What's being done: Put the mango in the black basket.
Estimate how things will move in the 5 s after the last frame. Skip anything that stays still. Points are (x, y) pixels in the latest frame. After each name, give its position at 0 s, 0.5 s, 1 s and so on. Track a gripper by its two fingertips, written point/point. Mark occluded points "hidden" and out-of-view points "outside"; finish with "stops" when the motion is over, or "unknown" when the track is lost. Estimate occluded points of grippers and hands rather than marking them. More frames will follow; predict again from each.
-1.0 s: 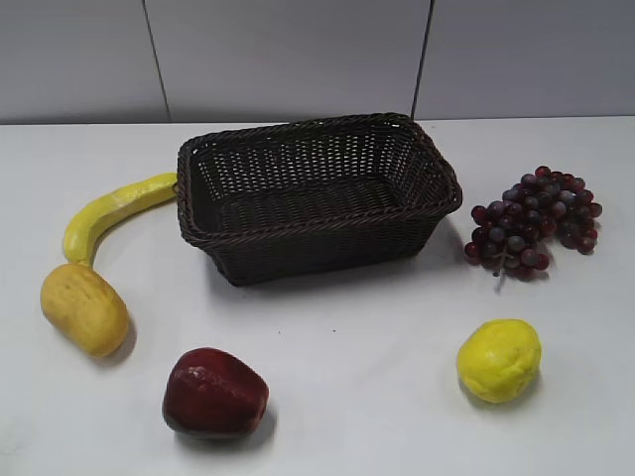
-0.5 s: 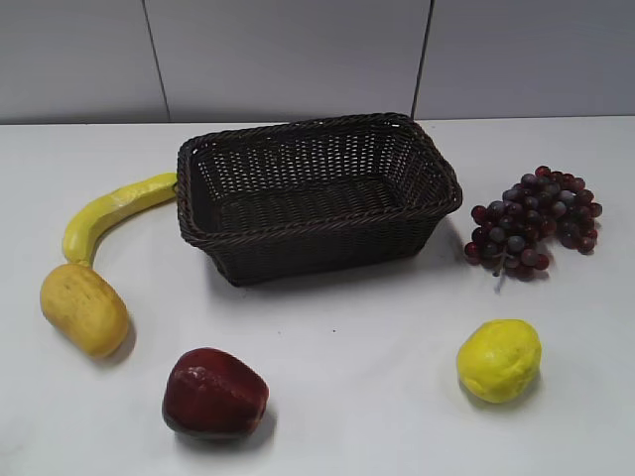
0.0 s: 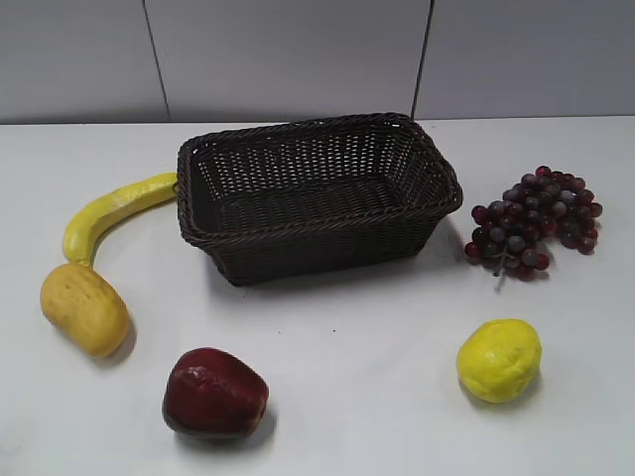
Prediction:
yellow-orange mango: (84, 309) (84, 309) (84, 311) (84, 314) (83, 312) (74, 297) (172, 198) (248, 143) (268, 198) (275, 216) (275, 216)
robot's left gripper: outside outside (34, 304)/(100, 289) (51, 309)/(114, 294) (55, 292)/(106, 282) (42, 252)/(94, 243) (160, 63)/(207, 55) (225, 140)/(269, 141) (202, 102)/(256, 108) (25, 18)/(88, 45) outside

